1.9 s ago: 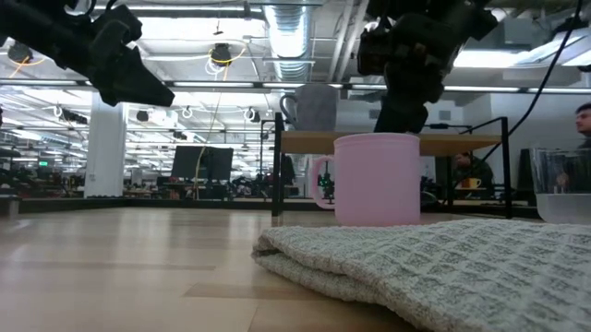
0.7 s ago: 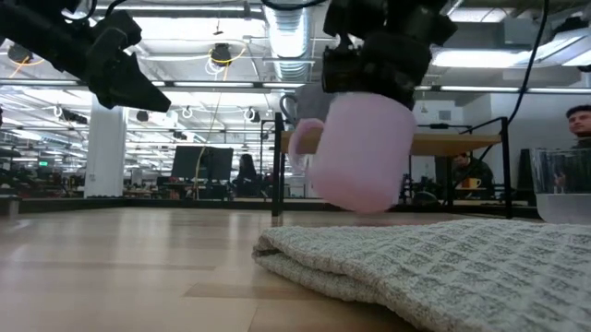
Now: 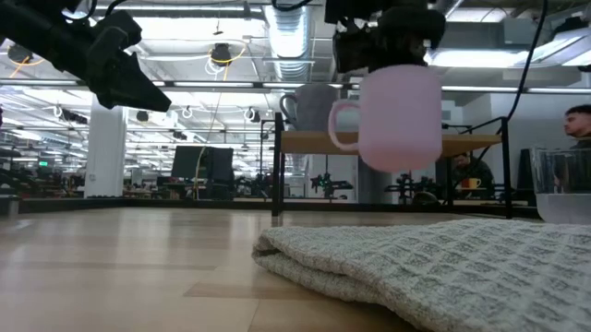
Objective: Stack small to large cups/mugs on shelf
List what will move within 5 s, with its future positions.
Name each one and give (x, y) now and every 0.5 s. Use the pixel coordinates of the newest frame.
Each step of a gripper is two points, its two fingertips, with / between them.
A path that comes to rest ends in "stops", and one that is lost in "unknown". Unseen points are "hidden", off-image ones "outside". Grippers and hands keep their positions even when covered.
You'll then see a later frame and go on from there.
pink mug: (395, 119) (393, 86) (389, 84) (386, 102) (380, 109) (375, 110) stops
robot's right gripper: (390, 133)/(389, 134) (392, 98)/(392, 98) (390, 89)/(390, 89) (392, 108)/(392, 108) (384, 116)/(385, 116) (379, 113)/(379, 113) (378, 120)/(379, 121) (375, 119)/(377, 121) (374, 114)/(378, 118) (371, 93)/(375, 97) (363, 71)/(367, 76)

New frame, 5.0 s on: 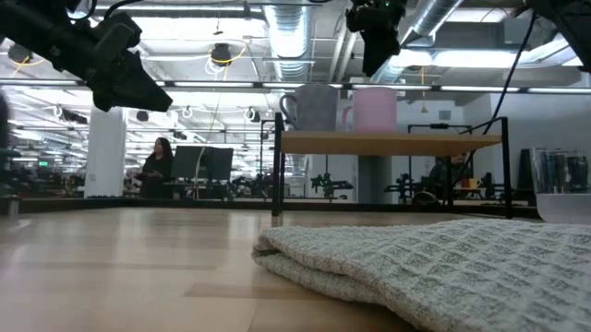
robot's right gripper: (363, 71)/(367, 76) (352, 54)/(354, 60) outside outside/(433, 3) (498, 16)/(487, 37) (552, 73)/(534, 92) (578, 129)/(558, 141) (581, 156)/(565, 163) (565, 159)/(553, 164) (568, 158)/(558, 163) (580, 180)/(570, 183)

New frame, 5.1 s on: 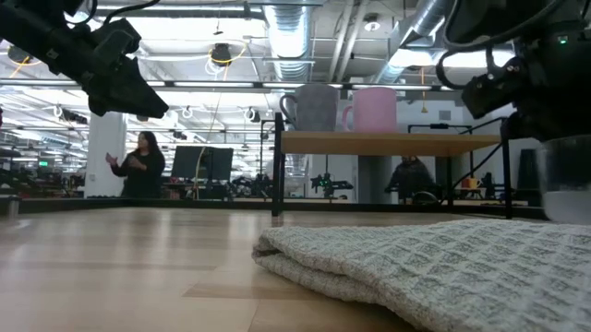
clear glass mug: (578, 184) (585, 176) (559, 150) (494, 96) (449, 76) (440, 77) (427, 87) (426, 91) (441, 102) (442, 109) (443, 110)
robot's right gripper: (584, 185)/(578, 186) outside (560, 148)/(559, 148) (490, 95)/(490, 95) (453, 79)/(453, 79) (444, 82)/(445, 82) (429, 91)/(429, 91) (431, 93)/(431, 93) (449, 99)/(449, 99) (448, 110)/(448, 110) (448, 110)/(448, 110)

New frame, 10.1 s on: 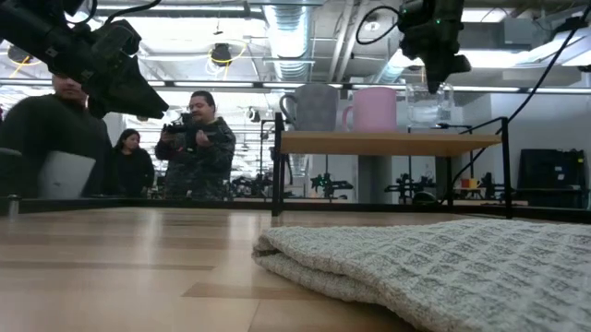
robot's left gripper: (163, 116)/(167, 110) (163, 116)/(167, 110) (163, 116)/(167, 110) (163, 116)/(167, 110) (164, 116)/(167, 110) (163, 116)/(167, 110) (164, 116)/(167, 110) (164, 116)/(167, 110) (164, 115)/(168, 110) (172, 103)/(172, 102) (173, 95)/(173, 95)
robot's right gripper: (430, 92)/(432, 94) (438, 103)/(438, 104) (437, 109)/(439, 111) (435, 109)/(437, 110) (432, 108)/(437, 111) (431, 107)/(440, 112) (420, 82)/(428, 88) (392, 33)/(392, 34) outside outside (391, 32)/(391, 32)

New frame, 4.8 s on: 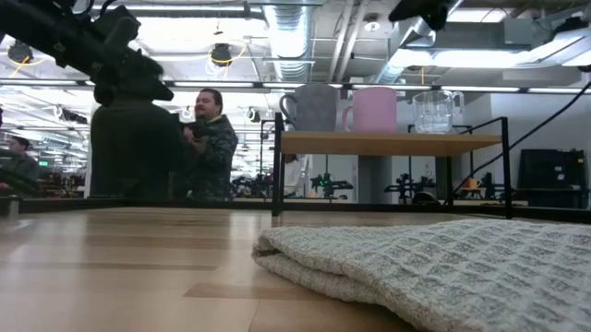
robot's left gripper: (173, 98)/(173, 98) (172, 94)/(172, 94) (173, 94)/(173, 94) (172, 102)/(172, 102) (175, 124)/(175, 124) (168, 148)/(168, 148) (162, 159)/(162, 159) stops
robot's right gripper: (389, 17)/(389, 17) (402, 53)/(402, 53) (406, 85)/(406, 85) (416, 118)/(416, 118) (425, 137)/(425, 138) (425, 139)/(425, 140) (427, 147)/(427, 147) (448, 186)/(448, 186) (451, 191)/(451, 192) (455, 196)/(455, 196) (467, 209)/(468, 210)

